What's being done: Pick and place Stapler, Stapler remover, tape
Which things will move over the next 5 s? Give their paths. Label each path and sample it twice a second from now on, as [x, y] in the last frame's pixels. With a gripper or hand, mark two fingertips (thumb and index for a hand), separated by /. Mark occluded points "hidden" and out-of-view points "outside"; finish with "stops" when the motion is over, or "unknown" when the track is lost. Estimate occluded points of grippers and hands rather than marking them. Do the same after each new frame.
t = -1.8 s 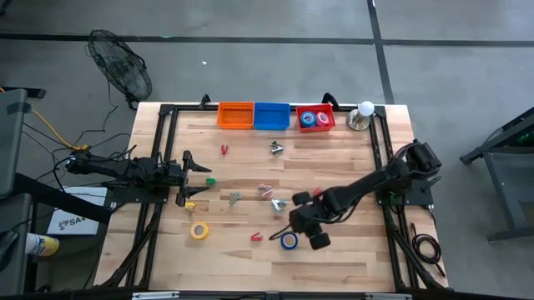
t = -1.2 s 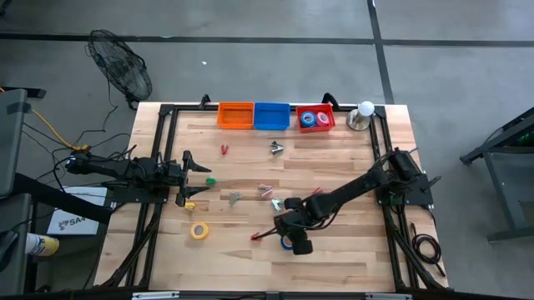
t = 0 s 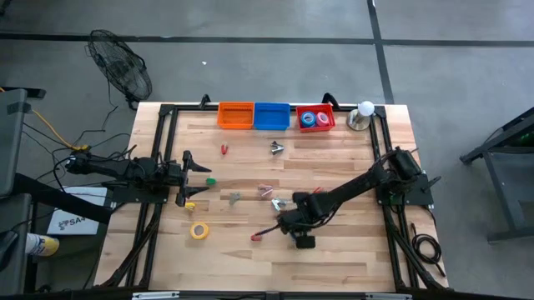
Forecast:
dark blue tape roll: [297, 229] hidden hidden hidden hidden hidden hidden hidden hidden [322, 113] [322, 113]
robot's left gripper: [211, 172]/[210, 188] [211, 172]/[210, 188] [211, 172]/[210, 188] [211, 172]/[210, 188] [211, 172]/[210, 188] [211, 172]/[210, 188] [211, 172]/[210, 188] [211, 172]/[210, 188] [211, 171]/[209, 187] [210, 170]/[208, 187] [207, 183]/[201, 199]
robot's right gripper: [298, 223]/[298, 222] [317, 165]/[318, 163] [324, 131]/[325, 130] [327, 104]/[328, 104] [328, 108]/[329, 107] [327, 111]/[328, 110] [325, 112]/[328, 111] [324, 109]/[329, 106] [311, 116]/[316, 111] [301, 142]/[304, 135] [298, 159]/[300, 151]

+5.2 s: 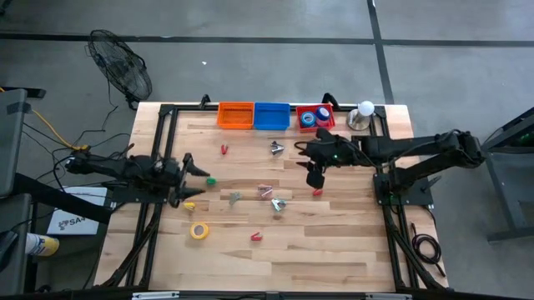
yellow tape roll: [199, 231] [199, 231] [199, 231] [199, 231] hidden hidden hidden hidden hidden [247, 193] [252, 191]
robot's left gripper: [210, 175]/[206, 191] [202, 189]/[204, 200] [192, 206]/[198, 218] [189, 215]/[198, 227] [190, 217]/[200, 227] [188, 220]/[197, 230] [194, 226]/[195, 228] [214, 214]/[215, 216] [236, 190]/[236, 192] [242, 184]/[243, 185] [251, 176]/[252, 178]
robot's right gripper: [296, 164]/[298, 156] [296, 170]/[297, 162] [297, 175]/[298, 167] [297, 175]/[298, 166] [297, 175]/[299, 166] [297, 174]/[299, 165] [297, 174]/[299, 165] [296, 177]/[297, 168] [287, 183]/[287, 174] [274, 196]/[273, 187] [269, 198]/[268, 189]

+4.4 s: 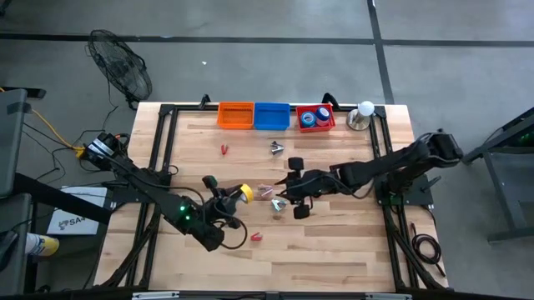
yellow tape roll: [246, 193] [251, 192] [256, 190] [261, 188] [261, 190] [262, 189] [270, 178] [291, 136] [309, 112] hidden hidden
robot's left gripper: [242, 185]/[243, 187] [250, 177]/[250, 179] [256, 176]/[256, 178] [260, 178]/[260, 180] [260, 178]/[260, 180] [259, 176]/[260, 182] [251, 163]/[257, 176] [239, 155]/[246, 167] [233, 141]/[241, 152] [233, 135]/[240, 146] [233, 128]/[239, 139]
robot's right gripper: [276, 194]/[275, 186] [269, 198]/[268, 189] [266, 197]/[265, 188] [263, 201]/[261, 193] [262, 200]/[262, 198] [262, 199]/[262, 197] [270, 186]/[270, 184] [290, 145]/[290, 144] [309, 118]/[309, 117] [312, 118]/[312, 116] [312, 115]/[312, 114]

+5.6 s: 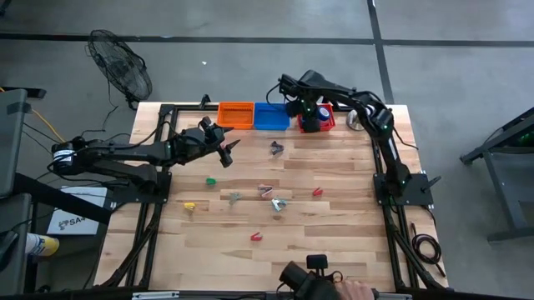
human hand: [334, 296]/[337, 279] [334, 295]/[338, 275] [335, 295]/[340, 272] [340, 297]/[345, 280] [344, 298]/[349, 288] outside outside outside outside outside outside
robot's left gripper: [234, 128]/[240, 139] [234, 128]/[240, 139] [234, 128]/[240, 139] [234, 128]/[240, 139] [233, 129]/[239, 140] [234, 136]/[239, 147] [228, 148]/[231, 160] stops
robot's right gripper: [312, 119]/[312, 118] [314, 120]/[314, 117] [315, 120]/[315, 115] [317, 116]/[317, 111] [318, 125]/[318, 120] [307, 147]/[307, 142] [310, 176]/[310, 170] [327, 183]/[327, 177] [323, 193]/[320, 182] stops

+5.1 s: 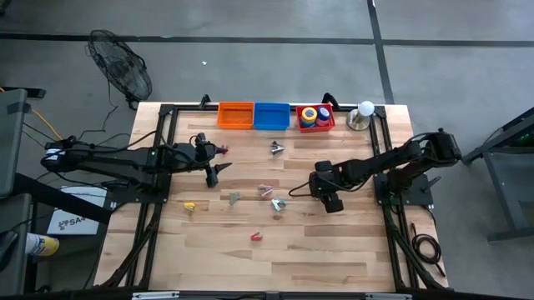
red mini stapler: hidden hidden hidden [275, 201] [184, 247] [161, 260] stops
robot's right gripper: [321, 195]/[318, 186] [320, 193]/[319, 188] [313, 191]/[313, 189] [302, 183]/[303, 182] [304, 185]/[304, 185] [304, 186]/[304, 184] [304, 186]/[304, 185] [300, 192]/[300, 188] [286, 212]/[284, 202] [264, 230]/[261, 218] [260, 241]/[256, 227]

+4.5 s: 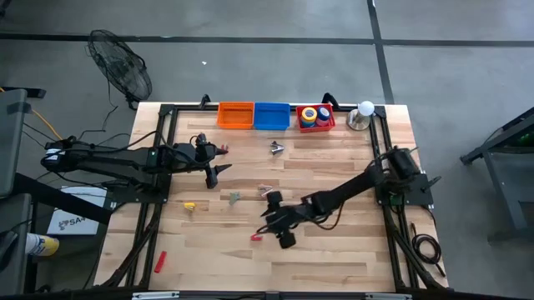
red mini stapler: [256, 237] [256, 237] [256, 237] [256, 237] [256, 237] [257, 231] [256, 201] [264, 133] [275, 110] [276, 115] [278, 120]
robot's right gripper: [264, 230]/[261, 218] [260, 241]/[256, 227] [259, 241]/[256, 228] [257, 243]/[255, 233] [258, 241]/[256, 235] [257, 239]/[256, 234] [255, 203]/[255, 198] [264, 139]/[265, 135] [273, 113]/[276, 110] [276, 120]/[279, 115] [276, 119]/[280, 112]

